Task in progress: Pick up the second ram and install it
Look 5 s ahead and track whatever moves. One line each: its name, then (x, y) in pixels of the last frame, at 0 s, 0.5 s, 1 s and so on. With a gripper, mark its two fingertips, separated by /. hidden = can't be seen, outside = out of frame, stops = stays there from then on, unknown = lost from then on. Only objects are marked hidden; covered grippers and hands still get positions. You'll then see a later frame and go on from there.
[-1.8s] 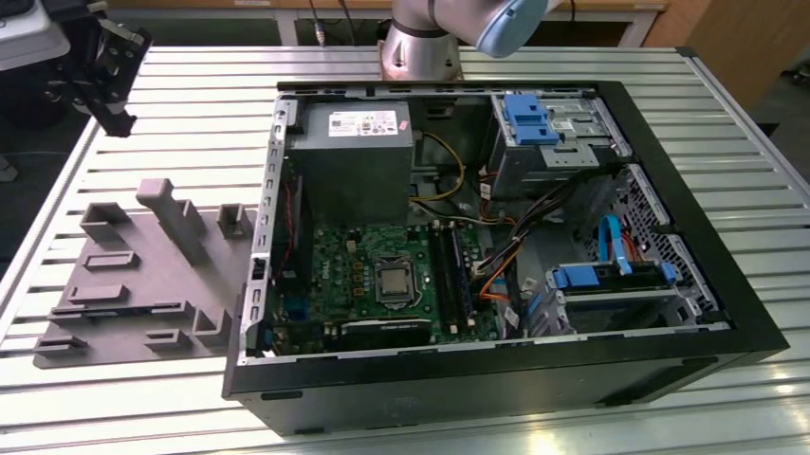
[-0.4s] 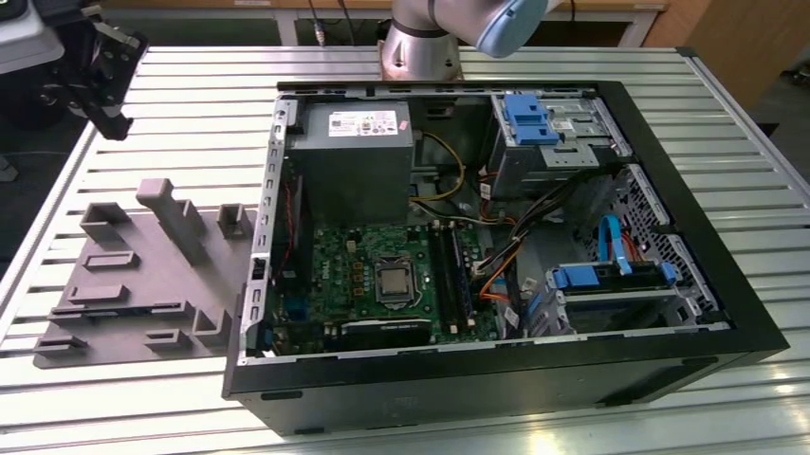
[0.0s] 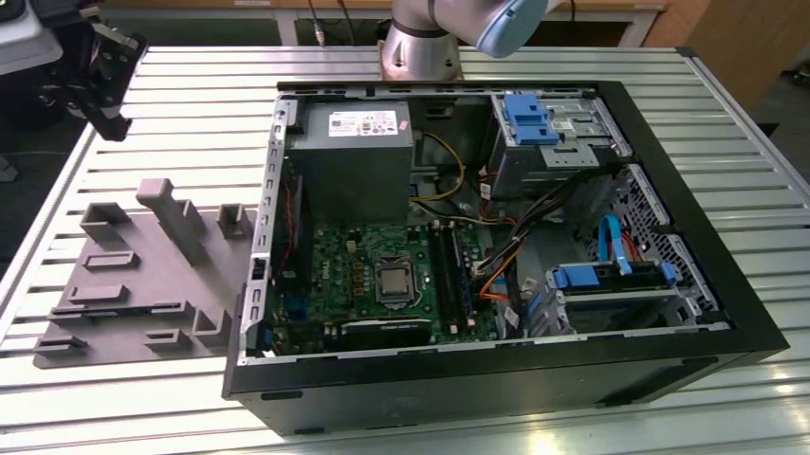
gripper: (119, 141)/(118, 141) (118, 142)/(117, 142) (116, 143)/(115, 143) (114, 145)/(114, 145) (113, 146)/(112, 146) (111, 147)/(110, 147) (109, 149)/(109, 149) (108, 150)/(107, 150) (105, 152)/(105, 152) stops

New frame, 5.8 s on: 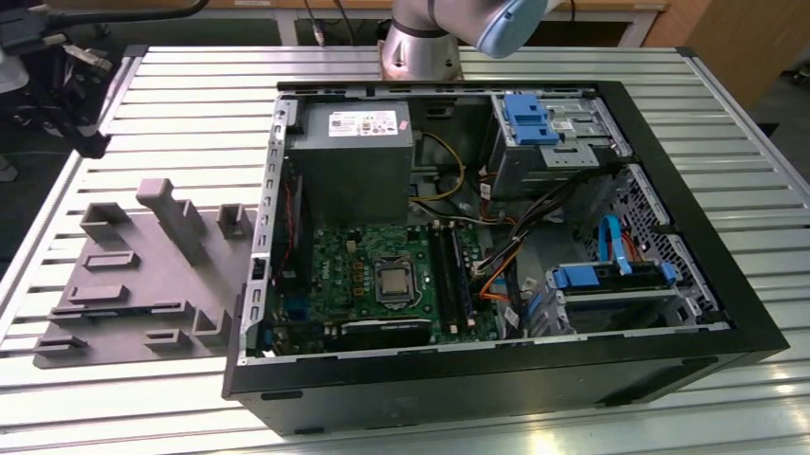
gripper: (98, 158)/(97, 158) (96, 160)/(95, 160) (94, 161)/(93, 161) (92, 162)/(92, 162) (91, 163)/(90, 163) (89, 164)/(88, 164) (86, 165)/(86, 165) (84, 167)/(83, 167) (82, 167)/(81, 167) (80, 169)/(79, 169) (77, 172)/(77, 172)

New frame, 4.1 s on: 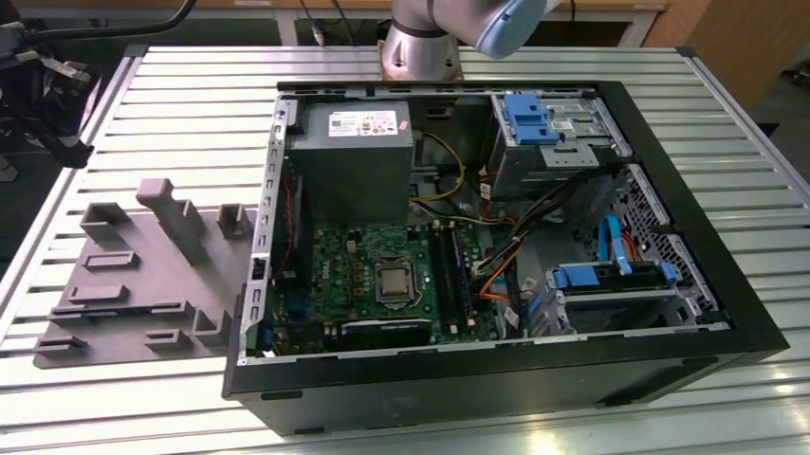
gripper: (81, 167)/(81, 167) (79, 170)/(78, 170) (77, 173)/(76, 173) (75, 177)/(74, 177) (73, 180)/(73, 180) (72, 183)/(71, 183) (70, 187)/(69, 187) (69, 189)/(68, 189) (67, 191)/(67, 191) stops

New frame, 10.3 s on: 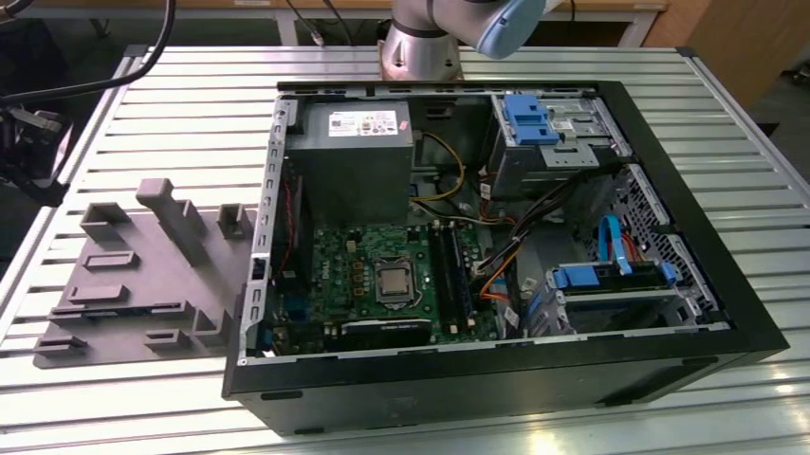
gripper: (57, 206)/(57, 206) (57, 208)/(56, 208) (56, 211)/(55, 211) (55, 214)/(54, 214) (54, 218)/(54, 218) (54, 221)/(53, 221) (53, 223)/(53, 223) stops

